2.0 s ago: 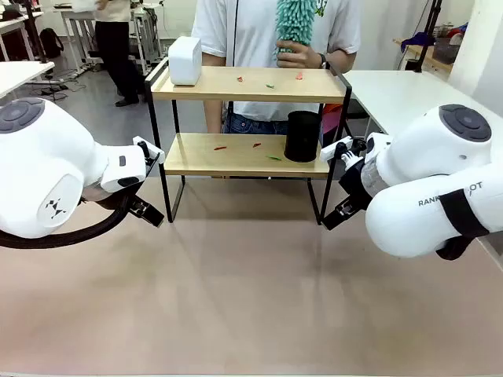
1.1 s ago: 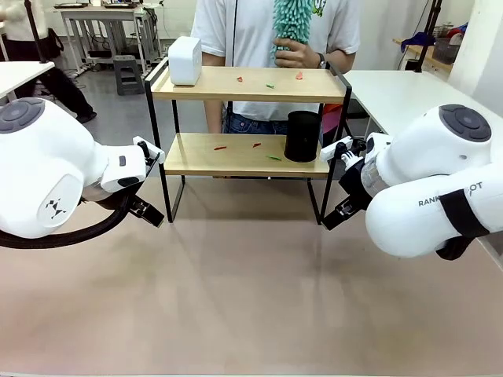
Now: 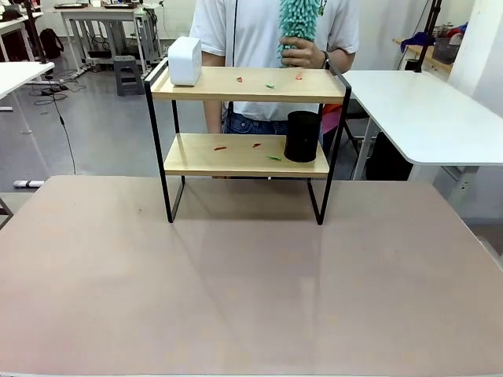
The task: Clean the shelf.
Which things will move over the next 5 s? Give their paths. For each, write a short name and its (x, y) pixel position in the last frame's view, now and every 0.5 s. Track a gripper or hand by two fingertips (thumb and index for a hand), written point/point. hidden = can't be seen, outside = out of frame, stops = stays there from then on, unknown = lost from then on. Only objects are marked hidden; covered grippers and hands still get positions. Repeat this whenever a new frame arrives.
teal microfiber duster: (299, 2) (372, 71) (398, 107) (395, 112) (394, 111) (389, 109) (384, 108) (382, 105) (382, 108) (398, 110) (475, 126)
hand on the left: (224, 167)/(222, 179) (226, 167)/(225, 179) (227, 167)/(227, 179) (227, 167)/(227, 179) (227, 167)/(227, 179) (227, 167)/(227, 179) (227, 167)/(227, 179) (226, 167)/(226, 179) (224, 167)/(223, 179) (220, 166)/(219, 179) (208, 165)/(206, 178)
hand on the right: (291, 35)/(280, 41) (347, 71)/(343, 86) (371, 92)/(367, 110) (372, 96)/(366, 114) (372, 95)/(366, 113) (369, 94)/(364, 112) (367, 93)/(362, 111) (366, 92)/(361, 109) (365, 97)/(360, 114) (353, 110)/(350, 126) (306, 150)/(310, 164)
robot's right gripper: outside outside outside outside (458, 141)/(446, 96) (414, 143)/(405, 99) (409, 135)/(403, 96) (403, 126)/(401, 105) (399, 117)/(399, 110) (405, 115)/(404, 109) outside

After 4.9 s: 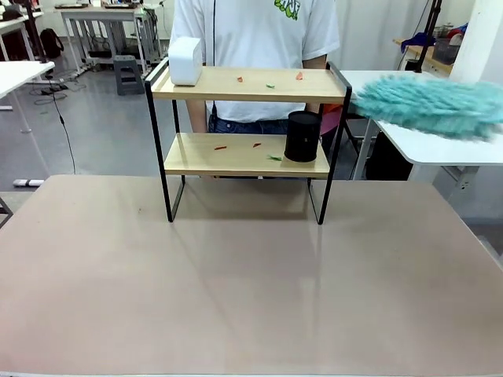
teal microfiber duster: (468, 112) (501, 183) (501, 173) (501, 173) (501, 173) (501, 82) (464, 17) (444, 24) (391, 36) (357, 49) (323, 62)
white digital clock: (185, 60) (185, 60) (185, 60) (217, 38) (250, 16) hidden hidden hidden hidden hidden hidden
hand on the left: (211, 166)/(209, 178) (197, 163)/(195, 177) (214, 127)/(209, 139) (226, 70)/(231, 78) (237, 14)/(253, 16) (236, 1)/(256, 2) (229, 0)/(252, 0) (229, 0)/(251, 0) (230, 0)/(253, 0) (236, 0)/(259, 0) (241, 0)/(264, 0)
hand on the right: (308, 148)/(312, 163) (299, 157)/(301, 172) (299, 157)/(301, 173) (313, 161)/(313, 176) (327, 165)/(326, 179) (316, 166)/(311, 179) (303, 167)/(297, 179) (305, 167)/(300, 179) (306, 167)/(300, 179) (308, 166)/(303, 179) (311, 166)/(307, 178)
robot's right gripper: outside outside outside outside outside outside outside outside (437, 58)/(432, 57) (377, 73)/(370, 73) (364, 91)/(358, 90)

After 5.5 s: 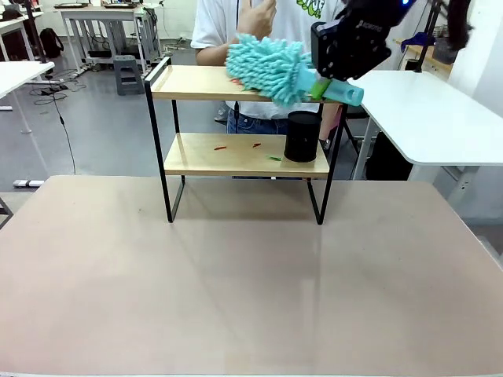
teal microfiber duster: (289, 75) (346, 77) (403, 80) (460, 82) (479, 144) (491, 180) (491, 181) (491, 181) (482, 182) (428, 182) (346, 177)
black cylindrical cup: (303, 137) (303, 137) (303, 137) (303, 137) (303, 137) (303, 137) (303, 137) (294, 103) (277, 30) (271, 4) (276, 9)
small orange paper scrap: (236, 81) (230, 137) (225, 194) (219, 251) stops
hand on the left: (246, 0)/(270, 0) (247, 0)/(270, 0) (247, 0)/(271, 0) (248, 0)/(272, 0) (223, 15)/(215, 25) (211, 51)/(186, 66) (230, 98)/(219, 110) (230, 138)/(227, 150) (206, 164)/(204, 177) (213, 165)/(212, 177) (209, 164)/(206, 177)
hand on the right: (314, 166)/(310, 177) (314, 166)/(310, 177) (314, 166)/(310, 177) (314, 166)/(310, 177) (310, 165)/(305, 178) (304, 161)/(302, 175) (291, 143)/(312, 158) (285, 99)/(305, 114) (287, 25)/(278, 37) (281, 0)/(270, 3) (288, 2)/(277, 8)
robot's right gripper: (322, 97)/(316, 96) (345, 100)/(342, 98) (383, 96)/(382, 92) outside outside outside outside outside outside outside (394, 214)/(390, 213)

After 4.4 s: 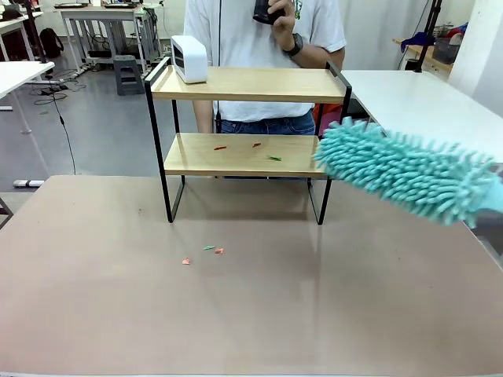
teal microfiber duster: (448, 182) (348, 181) (338, 162) (328, 143) (298, 153) (264, 161) (254, 172) (291, 185) (327, 183) (469, 209) (501, 206)
black cylindrical cup: (270, 3) (275, 9) (279, 9) (284, 9) (287, 8) (299, 6) (322, 6) (327, 8) (316, 9) (300, 7) (296, 6)
thin red paper scrap: (220, 148) (220, 148) (220, 148) (220, 148) (220, 148) (206, 152) (184, 187) (183, 231) stops
thin red paper scrap: (257, 145) hidden hidden (257, 145) hidden hidden hidden hidden hidden (298, 249) (302, 251)
green paper scrap: (275, 158) hidden hidden (275, 158) hidden hidden hidden (214, 244) stops
hand on the left: (215, 165)/(214, 177) (209, 164)/(205, 177) (210, 164)/(207, 177) (211, 164)/(209, 177) (216, 165)/(214, 177) (224, 164)/(223, 177) (238, 163)/(237, 175) (244, 162)/(241, 175) (238, 161)/(235, 174) (230, 164)/(228, 177) (226, 165)/(225, 178)
hand on the right: (280, 0)/(269, 2) (287, 2)/(276, 8) (292, 2)/(281, 9) (297, 1)/(286, 9) (300, 0)/(288, 9) (312, 0)/(300, 8) (335, 0)/(323, 8) (340, 0)/(329, 9) (329, 1)/(317, 10) (312, 0)/(300, 10) (308, 0)/(296, 9)
robot's right gripper: outside (394, 214)/(390, 213) (395, 205)/(390, 204) (352, 170)/(347, 168) (321, 181)/(315, 180) (281, 187)/(276, 186) (286, 198)/(282, 198) (355, 204)/(354, 203) (384, 208)/(384, 206) outside outside

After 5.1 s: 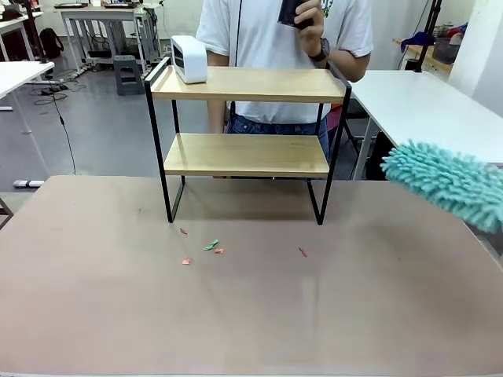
teal microfiber duster: (501, 204) (501, 210) (501, 182) (501, 154) (501, 126) (464, 156) (424, 186) (371, 201) (342, 204) (319, 206) (321, 203)
black cylindrical cup: (296, 6) (294, 7) (294, 48) (295, 90) (296, 131) stops
hand on the right: (307, 0)/(296, 9) (306, 1)/(294, 10) (296, 44)/(299, 56) (286, 87)/(304, 101) (277, 130)/(310, 147) (298, 144)/(316, 160) (320, 159)/(321, 173) (321, 160)/(322, 174) stops
robot's left gripper: outside outside outside outside outside (58, 199)/(94, 209) (78, 206)/(110, 214) (182, 178)/(202, 191) (234, 196)/(252, 208) (230, 243)/(252, 246) (235, 239)/(253, 242)
robot's right gripper: outside outside outside outside outside outside outside (483, 206)/(490, 204) (443, 205)/(449, 203) (431, 193)/(436, 191) (435, 192)/(440, 190)

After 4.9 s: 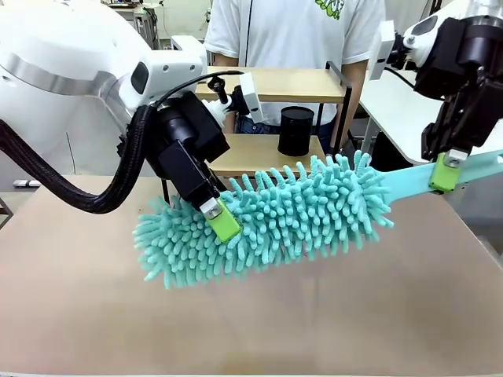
teal microfiber duster: (321, 203) (322, 203) (324, 203) (320, 204) (266, 190) (114, 107) (38, 104) (45, 152) (51, 154) (51, 154) (74, 152)
hand on the left: (234, 165)/(233, 178) (233, 165)/(232, 178) (233, 165)/(232, 178) (233, 165)/(232, 178) (233, 165)/(232, 178) (232, 165)/(231, 178) (218, 158)/(212, 170) (152, 132)/(148, 147) (79, 109)/(80, 124) (90, 122)/(82, 123) (105, 123)/(96, 123)
hand on the right: (323, 163)/(321, 175) (322, 163)/(321, 175) (322, 163)/(321, 175) (322, 163)/(320, 175) (321, 163)/(319, 175) (319, 164)/(317, 176) (318, 164)/(315, 177) (316, 164)/(313, 176) (313, 162)/(311, 175) stops
robot's left gripper: (233, 240)/(253, 243) (252, 249)/(256, 249) (253, 252)/(254, 252) (251, 254)/(254, 254) (206, 250)/(211, 249) (74, 179)/(83, 180) outside/(4, 135) (80, 163)/(80, 170) (66, 159)/(66, 166) (66, 157)/(66, 171) (82, 159)/(81, 179)
robot's right gripper: (434, 192)/(439, 189) (437, 192)/(442, 189) (437, 193)/(442, 190) (424, 186)/(454, 170) (424, 169)/(436, 135) (421, 209)/(424, 171) (426, 199)/(430, 161) stops

